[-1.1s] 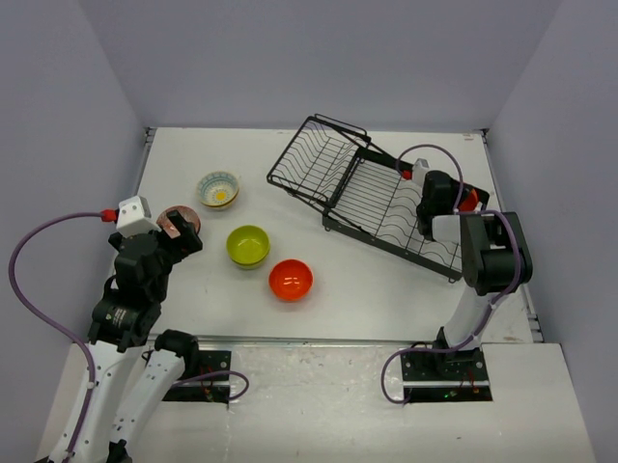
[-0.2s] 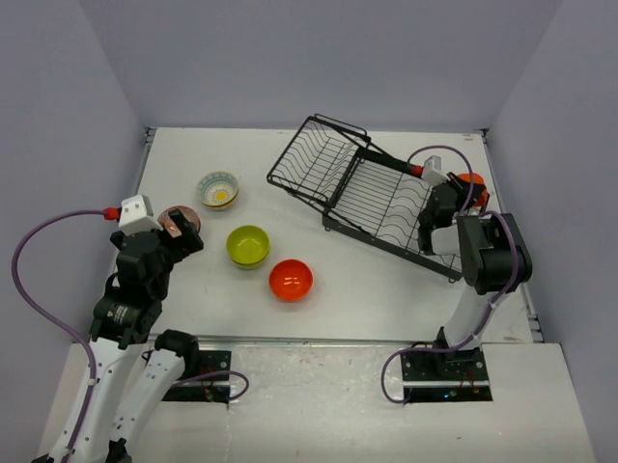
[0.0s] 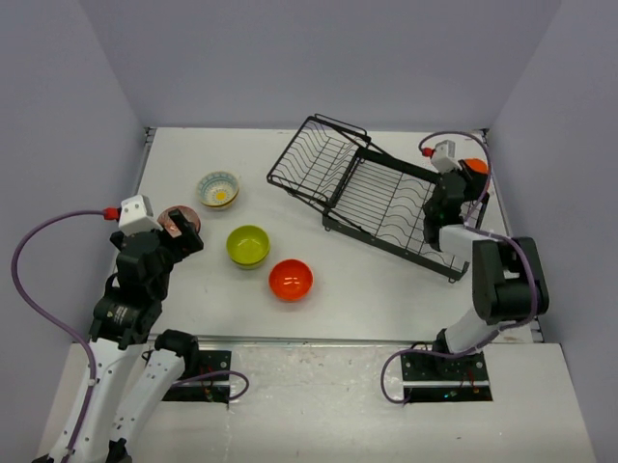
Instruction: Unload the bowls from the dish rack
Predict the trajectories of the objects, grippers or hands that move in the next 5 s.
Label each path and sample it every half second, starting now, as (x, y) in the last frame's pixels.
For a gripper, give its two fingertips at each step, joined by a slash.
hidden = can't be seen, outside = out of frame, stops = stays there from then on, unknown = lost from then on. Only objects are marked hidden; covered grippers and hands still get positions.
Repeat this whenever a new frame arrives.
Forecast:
orange bowl: (470, 176) (364, 210) (306, 258) (295, 278) (291, 278) stops
robot's left gripper: (155, 237)/(192, 224) (144, 240)/(181, 224) (142, 241)/(179, 224) (142, 241)/(179, 224) (145, 240)/(182, 224) (146, 239)/(182, 224) (145, 240)/(182, 224) (152, 231)/(190, 217) (137, 236)/(177, 220) (129, 249)/(169, 234) (130, 251)/(170, 235)
robot's right gripper: (486, 175)/(487, 174) (383, 176)/(384, 176) (325, 261)/(325, 260) (313, 270)/(314, 270) (310, 271)/(310, 271) (305, 272)/(312, 266) (303, 265)/(313, 257) (398, 214)/(437, 212) (452, 237)/(494, 243) (453, 251)/(493, 256) (452, 252)/(493, 256)

